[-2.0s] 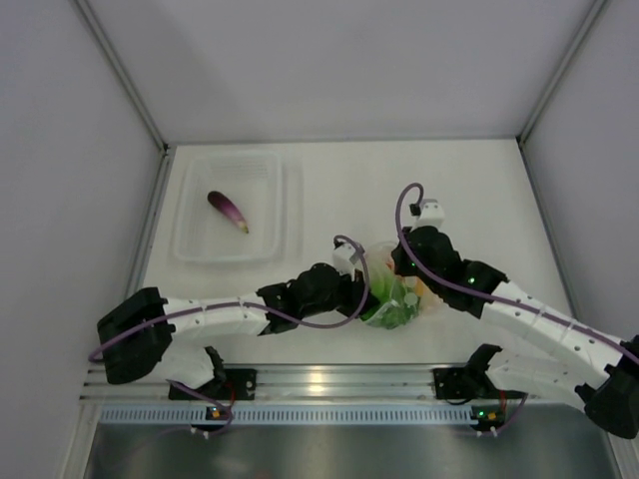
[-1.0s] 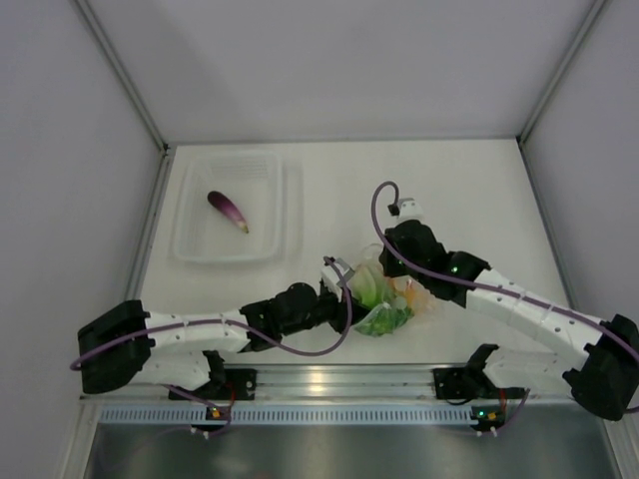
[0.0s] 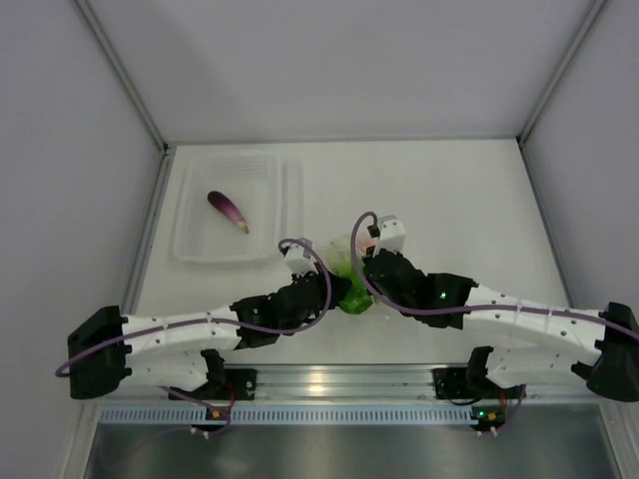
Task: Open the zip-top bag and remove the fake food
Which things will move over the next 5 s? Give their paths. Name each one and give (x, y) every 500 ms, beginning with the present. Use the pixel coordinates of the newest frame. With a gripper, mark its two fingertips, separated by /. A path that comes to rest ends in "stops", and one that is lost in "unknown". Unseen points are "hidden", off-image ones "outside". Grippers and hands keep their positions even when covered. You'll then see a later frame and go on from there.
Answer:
clear zip-top bag: (361, 271) (353, 250) (349, 251) (349, 255) (349, 254) (349, 254) (354, 254) (354, 259) (359, 262) (361, 261) (364, 259)
green lettuce: (350, 279) (343, 281) (341, 287) (346, 291) (346, 286) (340, 291) (357, 289) (365, 300) (366, 322) (361, 321) (328, 270)
yellow peach with leaf: hidden (365, 249) (363, 252) (359, 256) (359, 256) (359, 258) (363, 258) (366, 258) (372, 260) (376, 256) (378, 254)
orange-red peach: (367, 249) (348, 237) (341, 238) (338, 242) (340, 241) (338, 242) (342, 242) (341, 249) (342, 249) (347, 249) (351, 251)
robot's left gripper: (345, 280)/(348, 280) (331, 274)/(333, 273) (326, 287)/(328, 285) (336, 292)/(337, 291) (328, 278)/(329, 277) (321, 285)/(321, 284) (347, 285)/(347, 283) (357, 296)/(357, 295) (356, 312)/(356, 311) (348, 316)/(348, 316) (329, 265)/(330, 266)
robot's right gripper: (365, 268)/(365, 268) (375, 272)/(375, 272) (381, 267)/(381, 267) (385, 262)/(385, 262) (376, 270)/(376, 270) (376, 268)/(376, 268) (379, 264)/(379, 264) (385, 258)/(385, 258) (393, 248)/(393, 248) (396, 240)/(396, 240) (399, 234)/(399, 234)

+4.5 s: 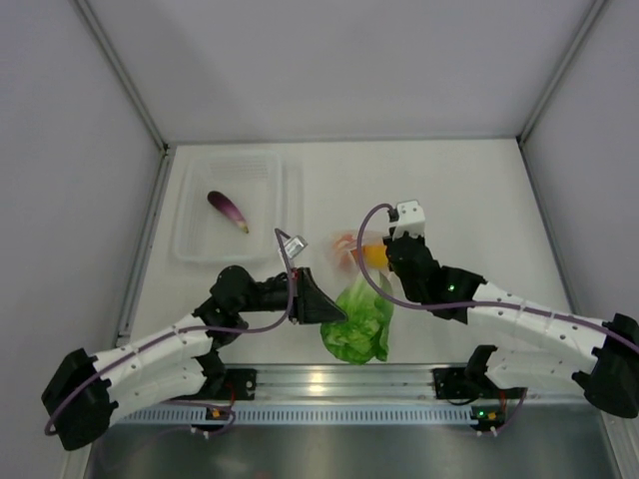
clear zip-top bag: (361, 260) (365, 259) (368, 258) (369, 261) (368, 262) (368, 260) (368, 247) (371, 248) (376, 249) (382, 250) (392, 247)
green lettuce: (360, 321) (325, 265) (286, 217) (245, 204) (246, 201) (251, 196) stops
purple eggplant: (228, 211) hidden hidden hidden hidden (216, 208) hidden (211, 208) stops
yellow peach with leaf: (376, 255) (379, 254) (381, 254) (382, 255) (380, 258) (375, 264) (375, 256) (380, 259) (380, 260) (381, 261) (391, 256)
orange-red peach: (347, 249) (351, 251) (355, 252) (356, 252) (354, 254) (345, 265) (348, 242) (360, 244) (362, 243) (363, 242) hidden
robot's left gripper: (347, 314)/(347, 315) (326, 261)/(328, 262) (277, 217)/(280, 216) (232, 207)/(234, 205) (227, 201)/(249, 182) (232, 176)/(257, 156) (303, 184)/(330, 184) (340, 233)/(357, 234) (357, 239)/(367, 234) (365, 246)/(374, 242) (384, 247)/(398, 244)
robot's right gripper: (397, 239)/(397, 239) (399, 234)/(399, 234) (398, 234)/(398, 234) (392, 236)/(392, 236) (388, 236)/(388, 236) (382, 228)/(382, 228) (378, 224)/(378, 224) (375, 223)/(375, 223) (376, 235)/(376, 235) (388, 231)/(388, 231) (402, 231)/(402, 231)

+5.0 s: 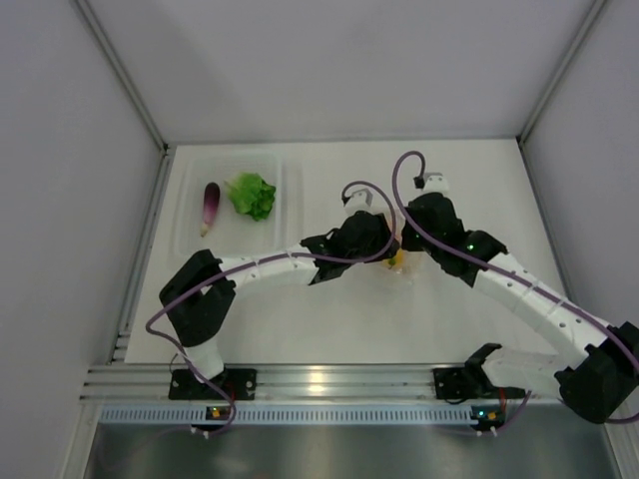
clear zip-top bag: (392, 246) (401, 248) (409, 249) (412, 249) (412, 251) (407, 252) (396, 251) (394, 255) (392, 259) (390, 260) (386, 262)
yellow peach with leaf: (392, 255) (400, 253) (407, 249) (409, 248) (407, 251) (402, 254) (392, 256) (390, 258) (390, 264) (388, 265) (384, 265)
robot's left gripper: (384, 248)/(399, 245) (387, 248)/(409, 246) (391, 248)/(418, 249) (401, 246)/(422, 249) (398, 250)/(420, 252) (383, 261)/(406, 264) (369, 256)/(392, 258) (371, 264)/(393, 265) (374, 263)/(397, 265) (369, 264)/(395, 269) (362, 265)/(390, 271)
robot's right gripper: (404, 232)/(404, 232) (416, 234)/(416, 234) (424, 241)/(424, 241) (425, 242)/(425, 242) (425, 242)/(425, 242) (430, 242)/(430, 242) (430, 241)/(430, 241) (413, 245)/(413, 245) (401, 250)/(401, 250) stops

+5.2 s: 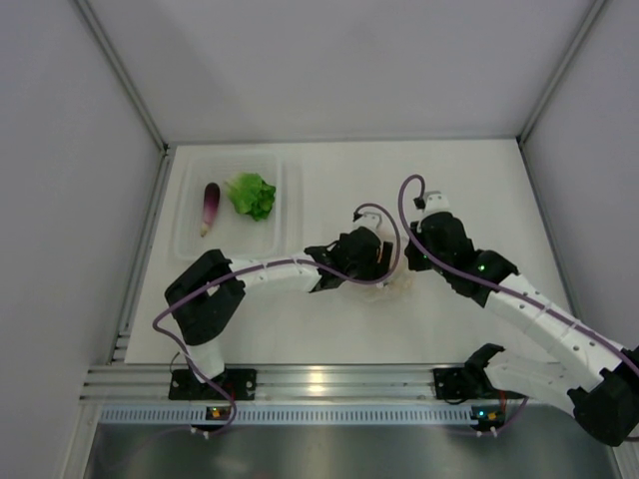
clear zip-top bag: (384, 262) (383, 262) (393, 258) (397, 255) (398, 255) (398, 260) (399, 269) (399, 277) (394, 277) (388, 275) (379, 273)
yellow peach with leaf: (381, 265) (380, 265) (390, 262) (394, 260) (395, 260) (394, 266) (394, 277) (395, 285) (388, 275) (381, 264) (374, 257)
orange-red peach: (384, 243) (383, 243) (393, 242) (398, 242) (398, 242) (397, 247) (392, 260) (388, 272) (387, 264) (387, 257) (381, 254)
robot's left gripper: (360, 267)/(388, 273) (358, 264)/(385, 269) (371, 259)/(400, 265) (379, 258)/(407, 263) (385, 259)/(405, 262) (380, 267)/(403, 272) (381, 282)/(403, 293) (381, 284)/(398, 302) (371, 266)/(392, 282) (370, 264)/(393, 275) (358, 265)/(382, 266)
robot's right gripper: (406, 250)/(406, 250) (403, 250)/(403, 250) (403, 250)/(403, 250) (406, 249)/(406, 249) (406, 249)/(406, 249) (408, 247)/(408, 247) (406, 244)/(406, 244) (393, 251)/(393, 251) (390, 256)/(390, 256) (397, 259)/(397, 259) (395, 260)/(395, 260)

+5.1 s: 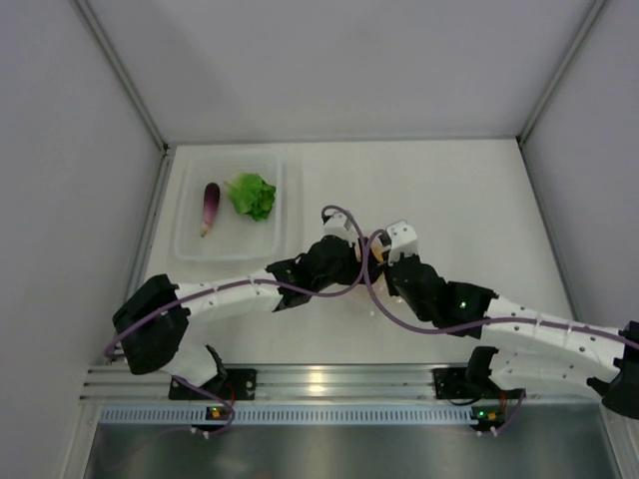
clear zip-top bag: (376, 273) (371, 274) (371, 279) (373, 273) (375, 268) (376, 271) (376, 273) (378, 274) (377, 279) (387, 279) (393, 280)
yellow peach with leaf: (372, 255) (362, 265) (353, 267) (338, 256) (314, 242) (243, 213) (241, 225) (249, 240) stops
orange-red peach: (378, 253) (373, 253) (378, 255) (378, 254) (377, 253) (377, 257) (377, 259) (377, 259) (376, 261) (377, 263) (379, 267)
robot's left gripper: (358, 266)/(382, 267) (348, 274)/(370, 267) (349, 274)/(366, 261) (350, 280)/(365, 268) (304, 250)/(321, 239) (230, 225)/(250, 208) (226, 235)/(247, 220) (225, 235)/(252, 217) (277, 219)/(308, 208) (367, 253)/(375, 255) (386, 260)/(392, 262)
robot's right gripper: (387, 263)/(387, 263) (378, 271)/(378, 271) (373, 279)/(373, 279) (383, 269)/(383, 269) (398, 256)/(398, 256) (399, 259)/(399, 259) (401, 262)/(401, 262) (399, 263)/(399, 263) (393, 260)/(393, 260) stops

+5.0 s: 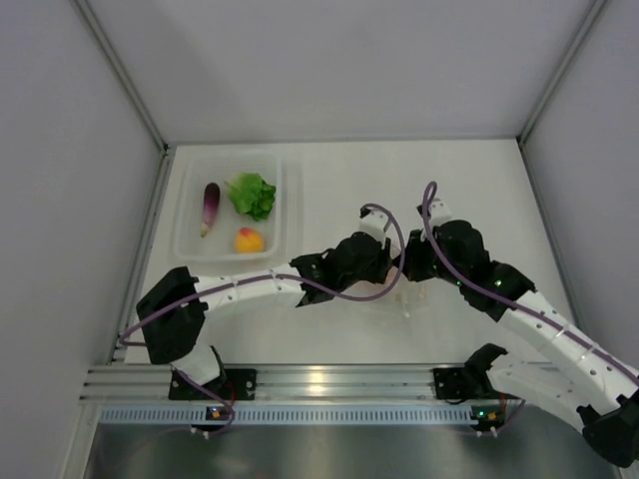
clear zip-top bag: (393, 280) (389, 274) (394, 265) (402, 257) (408, 255) (402, 258) (400, 259) (398, 260) stops
orange-red peach: (379, 267) hidden hidden (412, 247) hidden (412, 246) (406, 253) (401, 257) (399, 253) (374, 228) (323, 189)
robot's left gripper: (386, 260)/(392, 263) (368, 256)/(392, 268) (372, 245)/(400, 261) (390, 237)/(414, 253) (409, 240)/(425, 251) (397, 247)/(416, 259) (390, 257)/(408, 271) (388, 261)/(405, 275) (386, 262)/(402, 276) (381, 243)/(399, 254) (285, 197)/(307, 192)
robot's right gripper: (394, 260)/(394, 260) (402, 261)/(402, 261) (405, 266)/(405, 266) (407, 265)/(407, 265) (409, 267)/(409, 267) (414, 263)/(414, 263) (416, 256)/(416, 256) stops

